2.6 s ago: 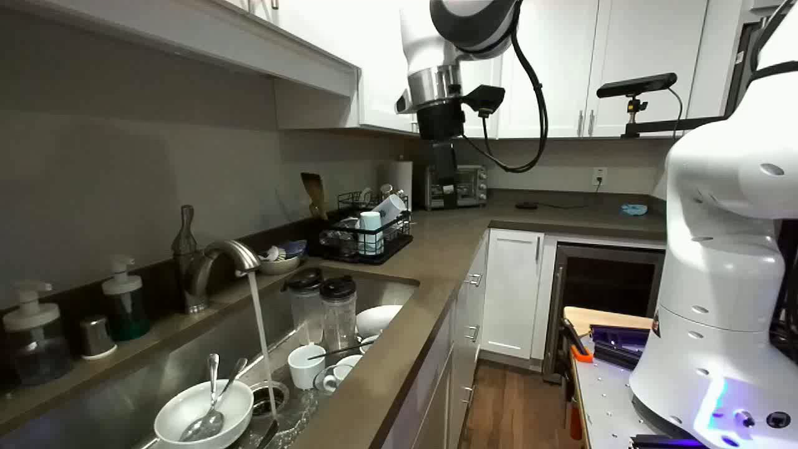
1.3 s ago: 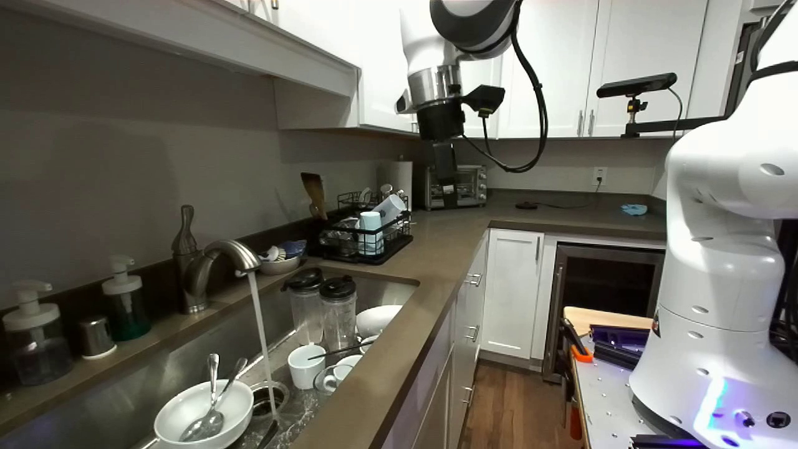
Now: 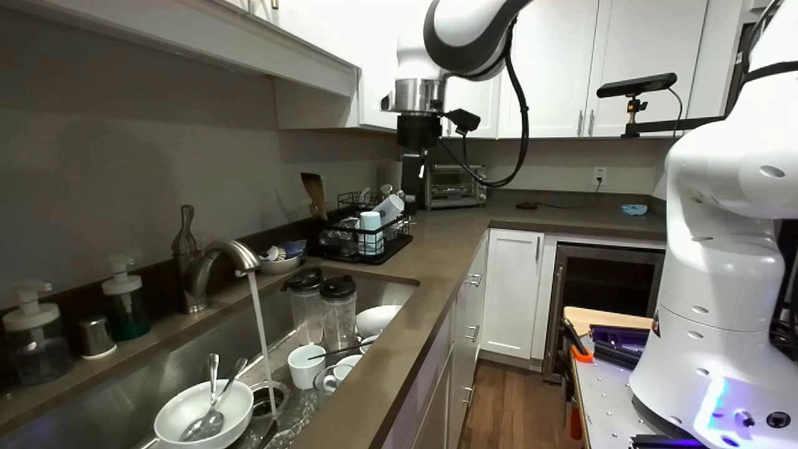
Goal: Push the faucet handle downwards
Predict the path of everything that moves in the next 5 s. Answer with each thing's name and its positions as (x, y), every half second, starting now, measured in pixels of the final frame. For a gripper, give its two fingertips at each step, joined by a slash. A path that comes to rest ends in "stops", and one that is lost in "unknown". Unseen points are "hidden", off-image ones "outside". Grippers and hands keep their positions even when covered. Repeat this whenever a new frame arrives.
gripper: (417, 205)/(410, 215) (380, 206)/(369, 219) (346, 200)/(328, 211) (313, 189)/(294, 202) (297, 191)/(282, 212) (269, 158)/(255, 181) (239, 144)/(220, 164) (229, 156)/(207, 172) (229, 177)/(211, 189) (227, 187)/(219, 191) (211, 192)/(211, 192)

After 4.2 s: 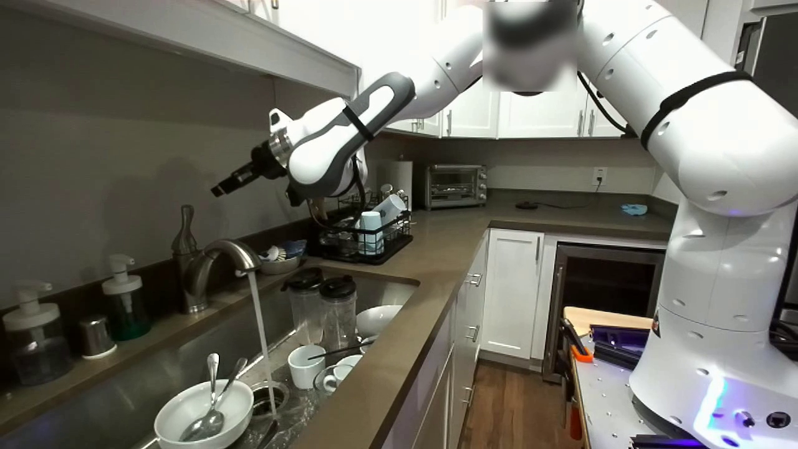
gripper: (228, 183)/(214, 192) (221, 188)/(218, 190) (207, 193)/(207, 193) (194, 201)/(194, 201) (189, 204)/(189, 204) (188, 205)/(188, 205) (187, 201)/(186, 201) (188, 194)/(187, 194) (180, 196)/(180, 197) (180, 198)/(180, 198) (180, 206)/(180, 206)

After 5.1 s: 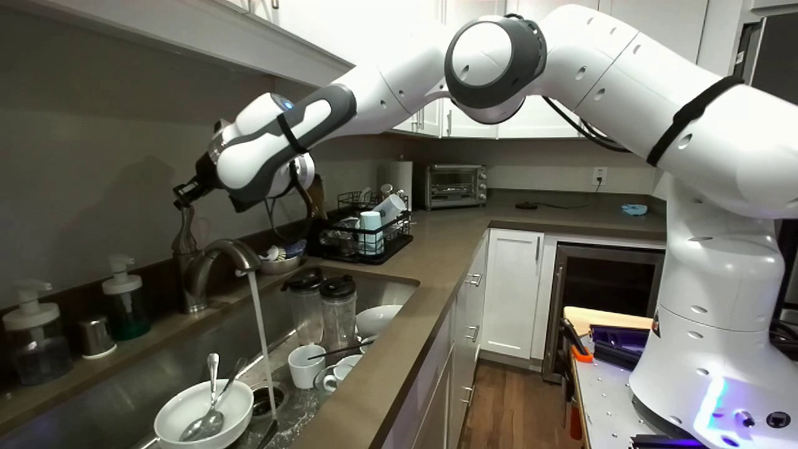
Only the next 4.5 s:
gripper: (180, 206)/(179, 206) (179, 207)/(179, 207) (180, 208)/(180, 208) (181, 209)/(181, 209) (190, 218)/(189, 218) (208, 217)/(207, 217) (220, 186)/(220, 186) (227, 167)/(227, 167) (264, 185)/(263, 185) (310, 213)/(310, 213)

